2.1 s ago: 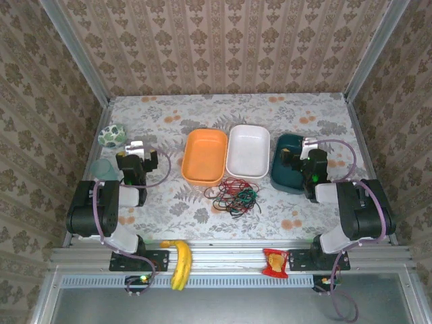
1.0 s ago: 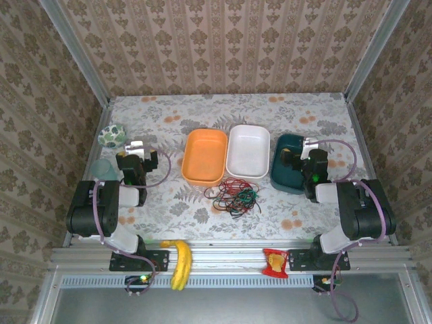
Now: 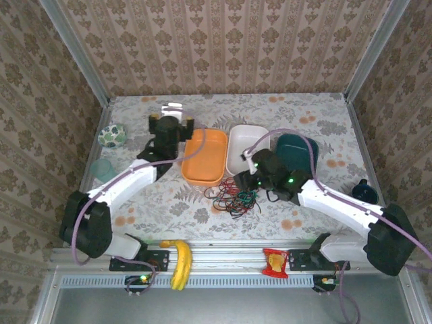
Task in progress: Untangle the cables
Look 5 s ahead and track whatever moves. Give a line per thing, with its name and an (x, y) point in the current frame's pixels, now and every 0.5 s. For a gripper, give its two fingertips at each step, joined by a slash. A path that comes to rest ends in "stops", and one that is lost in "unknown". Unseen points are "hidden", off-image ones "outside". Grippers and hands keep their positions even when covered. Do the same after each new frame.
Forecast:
red cable: (232, 191) (232, 191) (232, 192) (242, 177) (266, 153) (270, 139) (274, 122) (303, 93) (300, 132) (295, 165) (294, 167)
red cable: (235, 192) (235, 192) (235, 192) (236, 192) (254, 195) (266, 195) (271, 195) stops
red cable: (229, 190) (229, 190) (229, 190) (231, 190) (241, 194) (249, 191) (253, 188) (253, 188) (249, 187) stops
black cable: (234, 202) (234, 202) (234, 201) (234, 202) (248, 203) stops
green cable: (243, 200) (243, 200) (242, 199) (243, 200) (257, 201) (259, 201) (258, 200) (257, 199) (252, 197) stops
robot's left gripper: (158, 116)/(184, 118) (189, 157)/(214, 158) (195, 162)/(219, 166) (216, 167)/(237, 178) (212, 167)/(234, 177) (221, 167)/(242, 181) (240, 179)/(254, 193) (243, 182)/(245, 183) (227, 160)/(238, 165) (215, 156)/(236, 164) (216, 158)/(238, 165)
robot's right gripper: (238, 176)/(250, 171) (229, 191)/(235, 188) (232, 181)/(232, 181) (243, 164)/(243, 164) (273, 122)/(273, 122) (276, 109)/(276, 109) (278, 87)/(278, 87) (317, 53)/(317, 53) (304, 93)/(304, 93) (307, 142)/(307, 142) (292, 159)/(292, 159)

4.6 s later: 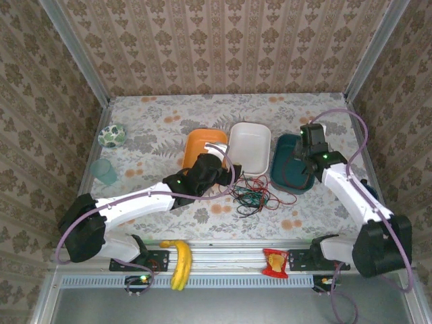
red cable: (270, 194) (270, 194) (270, 194) (270, 194) (270, 191) (267, 174) (275, 149) (283, 134) (303, 124) (307, 126) (306, 134)
robot's left gripper: (215, 157)/(236, 164) (217, 157)/(239, 165) (218, 159)/(240, 167) (219, 160)/(240, 168) (223, 162)/(244, 172) (229, 166)/(248, 177) (230, 165)/(249, 176) (231, 166)/(250, 178) (234, 168)/(252, 181) stops
robot's right gripper: (307, 147)/(307, 147) (290, 161)/(290, 161) (290, 146)/(301, 150) (262, 178)/(272, 179) (263, 178)/(263, 178) (261, 148)/(261, 148) (292, 98)/(292, 98) (303, 81)/(303, 81) (337, 55)/(337, 55) (325, 49)/(325, 49) (344, 47)/(344, 47)

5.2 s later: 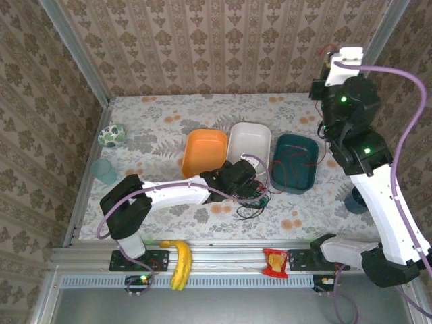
red cable: (304, 144) (290, 159) (284, 170) (283, 174) (283, 176) (283, 176) (282, 176) (285, 163) (289, 148) (298, 138) (300, 138)
black cable: (250, 203) (250, 203) (250, 203) (250, 203) (250, 203) (250, 203) (250, 203) (251, 203) (252, 203) (255, 203) (265, 205)
green cable: (254, 199) (254, 199) (254, 199) (254, 199) (254, 199) (254, 199) (254, 199) (255, 199) (256, 199) (259, 196) (270, 197)
robot's left gripper: (234, 167)/(252, 181) (233, 165)/(253, 178) (227, 164)/(248, 177) (227, 164)/(249, 177) (226, 163)/(247, 175) (225, 163)/(246, 174) (224, 163)/(246, 174) (226, 164)/(248, 176) (227, 166)/(247, 179) (227, 166)/(248, 179) (230, 166)/(250, 179)
robot's right gripper: (332, 61)/(332, 61) (303, 111)/(303, 111) (296, 139)/(296, 139) (304, 149)/(304, 149) (296, 158)/(296, 158) (293, 145)/(304, 149) (277, 171)/(287, 173) (281, 166)/(281, 166) (292, 122)/(292, 122) (317, 96)/(317, 96) (326, 91)/(326, 91)

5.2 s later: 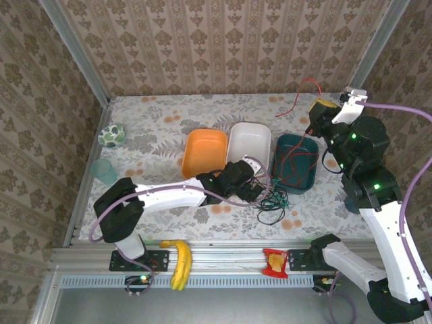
red cable: (299, 140) (300, 138) (300, 141) (296, 153) (292, 164) (291, 168) (292, 169) (293, 169) (294, 169) stops
red cable: (260, 184) (260, 184) (258, 184) (254, 182) (249, 181) stops
black cable: (270, 206) (268, 205) (265, 204) (261, 201) (256, 199) stops
green cable: (275, 198) (273, 197) (269, 195) (262, 192) (255, 189) (252, 188) stops
robot's left gripper: (238, 169)/(257, 185) (265, 170)/(278, 187) (266, 175)/(266, 175) (245, 169)/(245, 169) (243, 167)/(243, 167) (241, 168)/(242, 168) (240, 167)/(240, 167) (239, 167)/(239, 167) stops
robot's right gripper: (317, 100)/(317, 100) (319, 95)/(319, 95) (328, 96)/(328, 96) (335, 106)/(335, 106) (316, 126)/(316, 126) (302, 160)/(302, 160) (291, 160)/(304, 166) (280, 150)/(295, 154) (257, 172)/(266, 173) (255, 175)/(261, 175) (258, 175)/(263, 175)

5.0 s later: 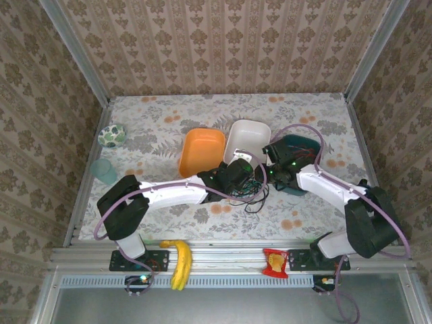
red cable: (248, 180) (248, 180) (248, 180) (252, 171) (259, 143) (275, 126) (295, 125) (315, 128) (314, 135) (301, 148) (294, 156)
robot's right gripper: (258, 175)/(264, 175) (258, 178)/(263, 178) (256, 180)/(259, 180) (259, 165)/(259, 165) (276, 139)/(276, 139) (320, 110)/(320, 110) (342, 121)/(342, 121) (363, 122)/(363, 122) (353, 122)/(353, 122) (325, 159)/(325, 159) (312, 171)/(312, 171)

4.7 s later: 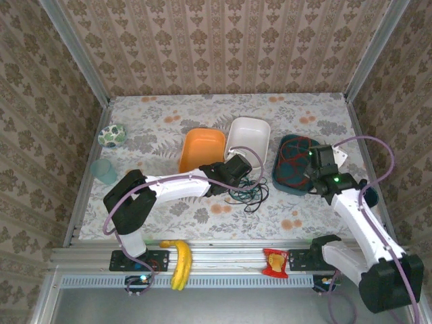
black cable: (252, 198) (252, 198) (252, 198) (252, 198) (254, 195) (255, 192) (270, 173) (286, 154) (303, 151) (289, 161) (276, 178)
green cable: (247, 191) (248, 191) (250, 190) (250, 190) (250, 189) (250, 188) (251, 186) stops
robot's left gripper: (229, 170)/(230, 170) (232, 169)/(232, 169) (235, 169)/(236, 169) (236, 168)/(236, 168) (236, 168)/(236, 168) (236, 168)/(236, 168) (236, 168)/(236, 168) (233, 168)/(233, 168) (220, 167)/(220, 167) (218, 168)/(219, 168) (231, 164)/(231, 164)
robot's right gripper: (320, 168)/(320, 168) (305, 173)/(305, 173) (297, 164)/(306, 169) (286, 164)/(297, 168) (255, 193)/(262, 192) (259, 172)/(259, 172) (298, 120)/(298, 120) (333, 105)/(333, 105) (374, 111)/(375, 111) (363, 108)/(363, 108) (267, 178)/(267, 178)

